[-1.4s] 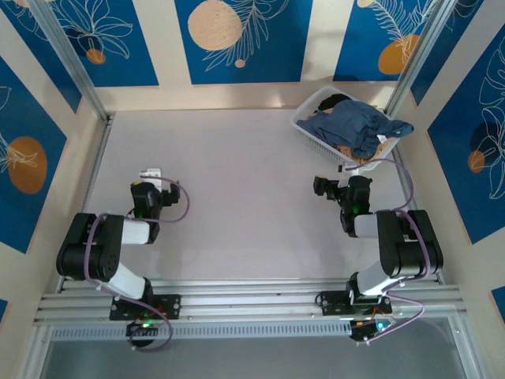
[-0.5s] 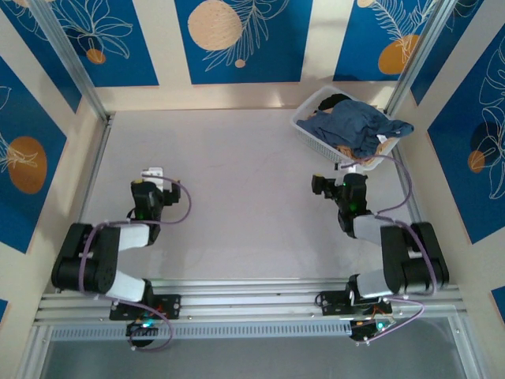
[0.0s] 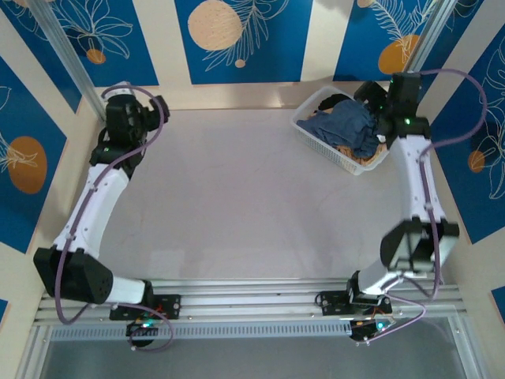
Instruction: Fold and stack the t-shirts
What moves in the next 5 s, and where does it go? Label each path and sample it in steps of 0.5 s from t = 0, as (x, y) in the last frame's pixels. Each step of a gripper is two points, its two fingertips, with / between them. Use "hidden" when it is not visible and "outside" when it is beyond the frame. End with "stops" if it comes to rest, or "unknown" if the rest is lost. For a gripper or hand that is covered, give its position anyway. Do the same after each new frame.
blue t-shirt: (353, 127) (353, 126) (352, 124) (329, 103) (264, 164) (251, 188) (251, 189) (251, 188) (271, 168) (227, 162) (198, 181)
robot's left gripper: (129, 116)/(158, 103) (199, 141)/(221, 135) (203, 144)/(220, 140) (192, 148)/(208, 144) (167, 147)/(187, 143) (200, 194)/(221, 197) (262, 220)/(279, 241) (276, 221)/(277, 222) (302, 138)/(302, 138) (172, 84)/(172, 84) (158, 139)/(158, 139)
robot's right gripper: (365, 92)/(387, 110) (348, 125)/(360, 138) (354, 127)/(354, 128) (337, 47)/(338, 48) (262, 104)/(263, 104) (271, 171)/(284, 179) (317, 190)/(330, 203) (328, 189)/(340, 203) (333, 190)/(344, 203) (307, 191)/(321, 202) (268, 206)/(282, 216)

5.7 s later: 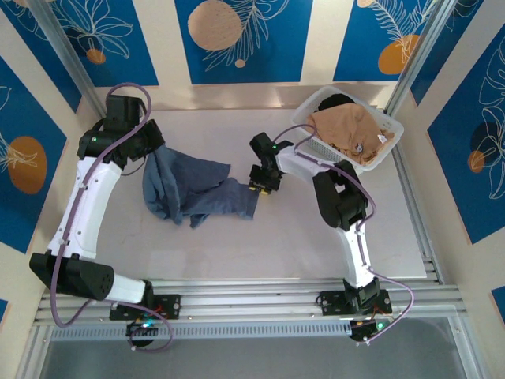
blue t-shirt: (194, 186) (205, 176) (211, 174) (216, 173) (217, 179) (216, 178) (216, 176) (212, 169) (203, 155) (199, 159) (211, 178)
robot's left gripper: (154, 139)/(154, 139) (152, 125)/(152, 125) (126, 63)/(126, 63) (142, 171)/(142, 171) (137, 204)/(150, 194) (206, 224)/(226, 225) (220, 219)/(223, 219) (166, 174)/(166, 174) (111, 145)/(111, 145) (30, 105)/(31, 105) (119, 82)/(119, 82)
robot's right gripper: (254, 188)/(261, 191) (268, 144)/(269, 145) (312, 69)/(312, 69) (310, 194)/(310, 194) (315, 209)/(315, 210) (318, 211)/(318, 211) (319, 210)/(319, 210) (320, 167)/(321, 167) (326, 130)/(326, 131) (343, 119)/(343, 119) (297, 101)/(297, 102)

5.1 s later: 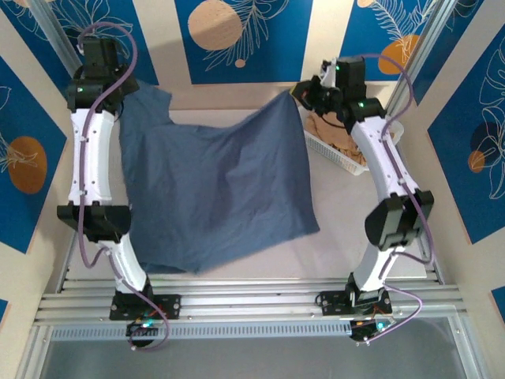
blue t-shirt: (213, 182) (193, 86) (193, 124) (196, 171) (211, 178) (216, 181) (218, 182) (217, 177) (215, 169) stops
robot's left gripper: (118, 80)/(118, 80) outside (123, 173)/(123, 173) (157, 243)/(157, 243) (166, 241)/(166, 241) (174, 240)/(181, 234) (168, 211)/(176, 203) (160, 206)/(167, 199) (150, 178)/(161, 168) (148, 217)/(155, 201) (155, 217)/(158, 207)
robot's right gripper: (292, 91)/(293, 91) (327, 8)/(327, 8) (283, 135)/(283, 136) (300, 183)/(301, 184) (321, 197)/(321, 197) (326, 200)/(332, 204) (300, 183)/(307, 187) (286, 186)/(292, 189) (278, 174)/(285, 178) (292, 177)/(301, 183) (298, 186)/(307, 193)

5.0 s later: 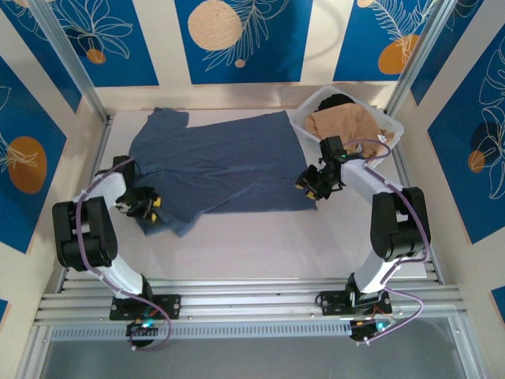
blue t-shirt: (215, 169) (215, 169) (214, 174) (214, 178) (216, 182) (218, 184) (218, 175) stops
robot's left gripper: (155, 217)/(158, 207) (153, 213)/(153, 213) (153, 238)/(153, 238) (152, 250)/(152, 250) (149, 253)/(149, 253) (148, 212)/(148, 212) (148, 181)/(148, 181) (153, 164)/(153, 163) (155, 157)/(156, 157) (132, 183)/(147, 172) (133, 231)/(141, 218)
robot's right gripper: (299, 186)/(307, 193) (310, 195)/(317, 202) (310, 203)/(316, 211) (315, 207)/(315, 208) (320, 222)/(321, 223) (316, 205)/(316, 205) (312, 184)/(312, 185) (310, 184)/(311, 184) (307, 178)/(311, 181) (310, 174)/(323, 184) (308, 198)/(321, 209)

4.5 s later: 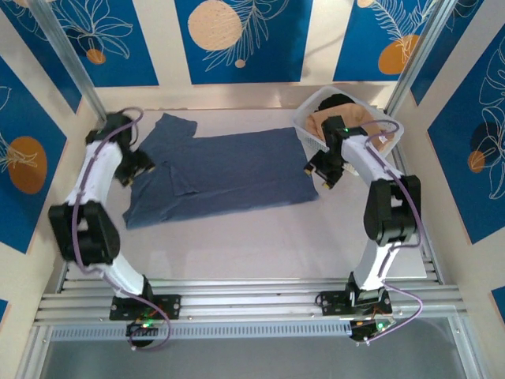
blue t-shirt: (217, 174) (217, 174) (217, 174) (219, 175) (225, 195) stops
robot's left gripper: (132, 181)/(148, 170) (133, 231)/(141, 218) (134, 229)/(139, 222) (133, 221)/(133, 221) (132, 237)/(132, 237) (119, 243)/(129, 232) (175, 222)/(185, 213) (178, 221)/(184, 216) (187, 203)/(187, 202) (207, 193)/(208, 192) (184, 197)/(194, 194)
robot's right gripper: (310, 174)/(323, 183) (308, 198)/(321, 209) (308, 196)/(317, 203) (317, 199)/(317, 200) (327, 230)/(327, 231) (323, 223)/(333, 230) (288, 189)/(300, 198) (286, 188)/(298, 197) (286, 189)/(298, 198) (288, 190)/(299, 198) (307, 200)/(313, 205)

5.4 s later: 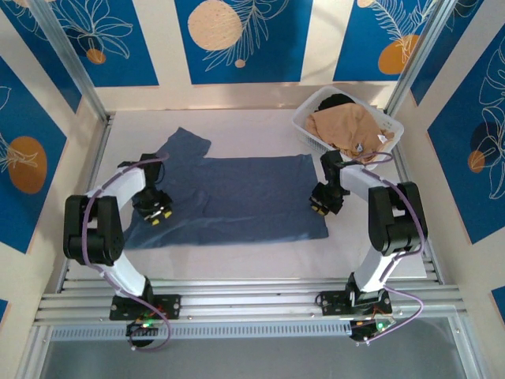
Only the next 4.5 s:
blue t-shirt: (223, 198) (224, 197) (224, 197) (219, 201) (215, 205) stops
robot's left gripper: (158, 221)/(165, 217) (144, 228)/(150, 224) (158, 225)/(165, 219) (153, 237)/(160, 232) (137, 217)/(147, 210) (160, 152)/(167, 146) (168, 132)/(176, 125) (174, 135)/(184, 129) (176, 139)/(177, 138) (174, 137)/(174, 137)
robot's right gripper: (317, 208)/(319, 210) (321, 206)/(324, 208) (300, 218)/(307, 221) (295, 235)/(302, 237) (290, 221)/(300, 225) (289, 162)/(297, 166) (288, 160)/(297, 164) (290, 159)/(298, 163) (291, 160)/(300, 164) (298, 161)/(307, 164)

